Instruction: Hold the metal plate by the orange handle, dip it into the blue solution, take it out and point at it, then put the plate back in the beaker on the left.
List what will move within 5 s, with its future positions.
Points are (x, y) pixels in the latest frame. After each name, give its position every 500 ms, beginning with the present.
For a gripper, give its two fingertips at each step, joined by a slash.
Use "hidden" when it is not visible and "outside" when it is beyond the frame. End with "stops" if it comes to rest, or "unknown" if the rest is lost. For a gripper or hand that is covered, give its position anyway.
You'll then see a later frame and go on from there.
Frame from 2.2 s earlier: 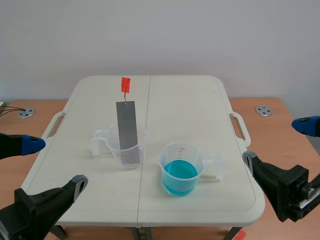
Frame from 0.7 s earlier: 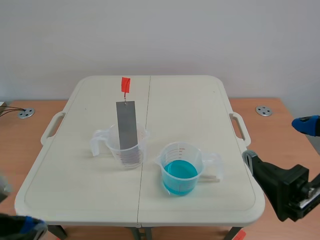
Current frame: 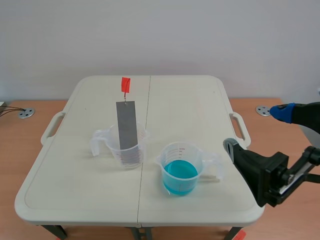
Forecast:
metal plate with orange handle: (127, 127) (127, 127) (127, 127) (127, 127) (127, 127) (127, 127) (127, 127) (127, 127) (125, 127) (122, 125) (117, 122)
robot's right gripper: (235, 140)/(278, 113) (206, 117)/(246, 91) (186, 104)/(222, 84) (161, 96)/(194, 81) (138, 92)/(168, 80) (112, 91)/(144, 81) (100, 91)/(132, 82) (105, 90)/(129, 83) (114, 87)/(121, 85) (117, 85)/(118, 85) (108, 82)/(109, 82)

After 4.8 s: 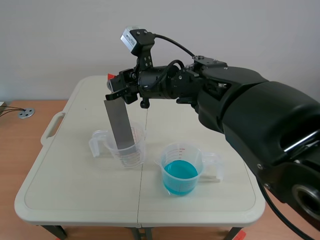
metal plate with orange handle: (119, 121) (114, 122) (109, 108) (106, 92) (112, 75) (124, 73) (149, 79) (176, 87) (190, 88) stops
robot's left gripper: outside outside outside outside outside outside outside (22, 204)/(22, 204) (74, 173)/(74, 173) (112, 147)/(112, 147) (141, 141)/(141, 141)
robot's right gripper: (112, 83)/(113, 82) (98, 87)/(99, 87) (99, 73)/(100, 73) (97, 50)/(98, 50) (105, 23)/(106, 22) (119, 11)/(120, 11) (147, 26)/(149, 25) (179, 35)/(181, 34) (199, 33)/(201, 32) stops

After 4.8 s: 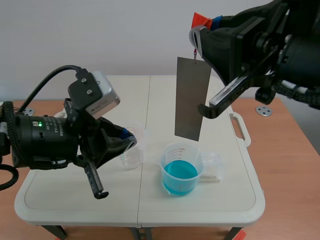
metal plate with orange handle: (192, 88) (193, 88) (193, 88) (193, 88) (193, 88) (193, 94) (191, 112) (188, 133) (185, 153) (184, 157) (183, 157)
robot's left gripper: (132, 142)/(132, 142) (151, 131)/(151, 131) (165, 134)/(165, 134) (171, 133)/(171, 133) (105, 140)/(105, 140) outside outside outside stops
robot's right gripper: (199, 33)/(201, 32) (199, 33)/(201, 32) (199, 33)/(201, 32) (199, 33)/(201, 32) (199, 33)/(201, 32) (199, 37)/(201, 36) (198, 65)/(199, 64) (188, 95)/(189, 95) (189, 124)/(190, 123) (191, 127)/(192, 127) (191, 128)/(192, 127)

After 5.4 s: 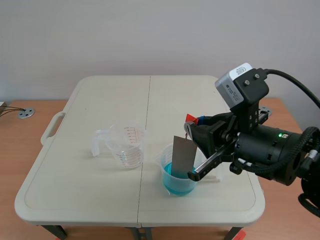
metal plate with orange handle: (183, 157) (183, 157) (183, 157) (186, 152) (187, 140) (185, 120) (182, 101) (180, 95) stops
robot's left gripper: outside outside outside outside outside outside outside (49, 169)/(49, 169) (100, 150)/(100, 150) (141, 144)/(141, 144) (141, 143)/(141, 143)
robot's right gripper: (191, 127)/(192, 126) (191, 127)/(192, 126) (191, 126)/(192, 126) (191, 124)/(192, 124) (192, 106)/(193, 105) (190, 78)/(192, 78) (187, 47)/(188, 46) (186, 39)/(187, 38) stops

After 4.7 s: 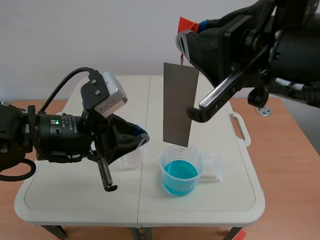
metal plate with orange handle: (179, 94) (179, 94) (179, 94) (179, 94) (179, 92) (179, 90) (172, 80) (159, 62) (146, 66) (133, 75) (119, 83)
robot's left gripper: (145, 139)/(145, 139) (141, 144)/(141, 144) (135, 139)/(135, 139) (46, 123)/(46, 123) outside outside outside outside stops
robot's right gripper: (185, 39)/(187, 38) (185, 38)/(186, 37) (185, 38)/(186, 37) (185, 38)/(186, 37) (185, 38)/(186, 37) (185, 35)/(186, 34) (184, 21)/(186, 20) outside outside (124, 14)/(126, 13) (113, 37)/(114, 37)

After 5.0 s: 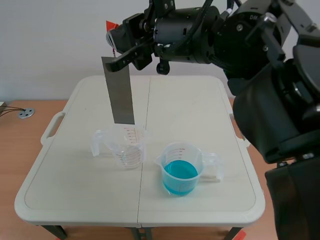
metal plate with orange handle: (119, 83) (109, 94) (113, 109) (118, 124) (121, 133) (123, 132) (126, 129) (129, 127) stops
robot's right gripper: (113, 37)/(114, 37) (101, 48)/(102, 47) (104, 57)/(105, 57) (111, 86)/(112, 86) (115, 99)/(116, 99) (115, 100)/(117, 99) (108, 103)/(130, 94) (115, 94)/(150, 84) (132, 91)/(166, 79) (163, 96)/(199, 75) (182, 125)/(221, 98)

